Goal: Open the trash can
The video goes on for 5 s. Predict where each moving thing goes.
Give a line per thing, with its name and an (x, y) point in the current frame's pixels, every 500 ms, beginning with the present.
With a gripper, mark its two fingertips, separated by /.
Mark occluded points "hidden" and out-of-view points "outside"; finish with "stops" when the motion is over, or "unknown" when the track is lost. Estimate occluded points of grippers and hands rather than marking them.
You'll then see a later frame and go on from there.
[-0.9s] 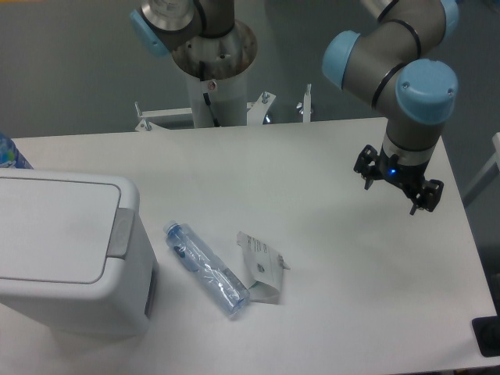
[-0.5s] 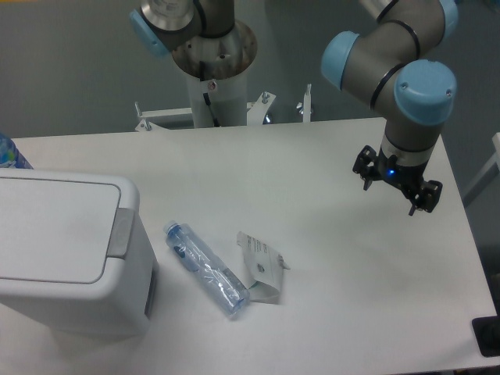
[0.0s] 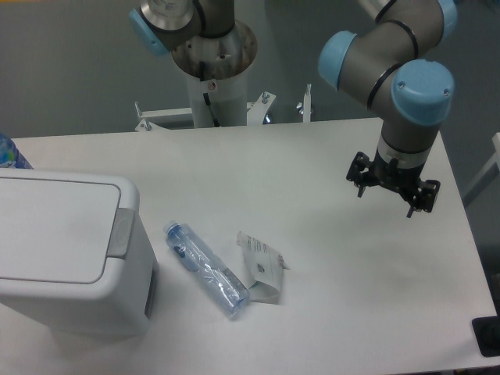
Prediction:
gripper: (409, 212)/(364, 193) (399, 224)/(351, 211) (390, 234)/(340, 230) (377, 241)/(324, 242) (334, 256)/(276, 255) (255, 252)/(195, 244) (222, 245)/(160, 236) (204, 246)/(144, 236) (201, 243)/(140, 233) (200, 239)/(138, 229) (200, 239)/(138, 230)

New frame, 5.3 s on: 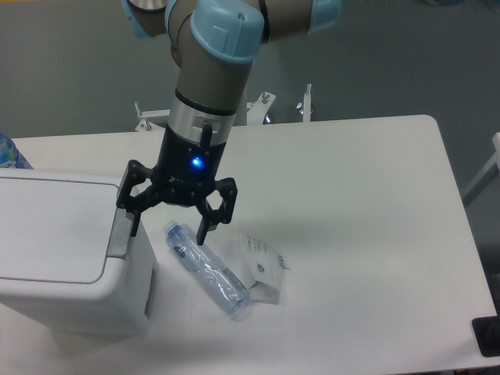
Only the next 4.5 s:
gripper: (198, 240)/(137, 232) (195, 241)/(135, 232) (191, 247)/(131, 239) (187, 247)/(127, 238) (187, 248)/(128, 239) (188, 249)/(128, 240) (188, 247)/(127, 238) (292, 238)/(233, 232) (392, 228)/(337, 222) (427, 221)/(375, 217)

